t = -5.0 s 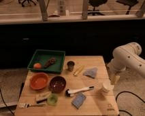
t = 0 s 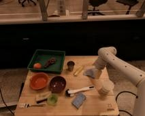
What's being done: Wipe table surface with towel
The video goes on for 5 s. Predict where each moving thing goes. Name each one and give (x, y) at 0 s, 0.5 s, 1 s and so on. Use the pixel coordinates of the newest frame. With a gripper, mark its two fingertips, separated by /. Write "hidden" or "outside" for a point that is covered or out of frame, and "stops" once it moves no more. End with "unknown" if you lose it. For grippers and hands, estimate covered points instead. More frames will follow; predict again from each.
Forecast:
robot's right gripper: (97, 79)/(93, 67) (96, 79)/(93, 67) (96, 80)/(92, 68) (96, 80)/(92, 69) (96, 81)/(92, 69) (95, 80)/(93, 71) (95, 77)/(94, 74) (94, 76)/(93, 75) (93, 76)/(92, 75) (93, 78)/(91, 73) (95, 80)/(89, 69)

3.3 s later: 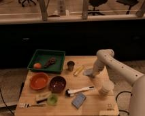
blue-gray towel: (91, 73) (91, 73) (91, 73) (91, 73) (90, 73) (91, 73) (90, 72) (90, 72) (89, 71) (89, 70) (87, 69)
robot's right gripper: (94, 76)/(93, 75) (93, 76)/(93, 75) (93, 77)/(91, 75) (94, 79)/(89, 70) (95, 80)/(89, 69) (95, 80)/(89, 69) (94, 79)/(90, 71) (93, 76)/(92, 74) (93, 75)/(93, 75) (94, 74)/(94, 73) (90, 71)/(90, 71)

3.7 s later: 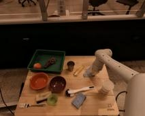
blue-gray towel: (89, 72) (89, 71) (89, 70) (86, 70) (88, 72) (93, 72) (89, 69) (84, 70) (90, 73) (92, 72) (88, 70)
robot's right gripper: (93, 75)/(93, 75) (93, 75)/(93, 75) (93, 72)/(93, 71) (88, 73)/(87, 72) (92, 78)/(92, 77) (98, 74)/(98, 74) (92, 72)/(92, 72) (86, 74)/(86, 74) (93, 76)/(92, 76) (99, 74)/(98, 73) (92, 73)/(91, 73)

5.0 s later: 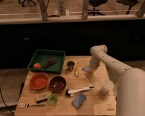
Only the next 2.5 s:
blue-gray towel: (88, 70) (85, 72) (91, 75) (90, 75) (88, 74) (87, 74)
robot's right gripper: (92, 73)/(91, 73) (88, 77)/(88, 76) (96, 78)/(95, 77) (96, 74)/(95, 74) (90, 76)/(90, 75) (94, 79)/(93, 79)

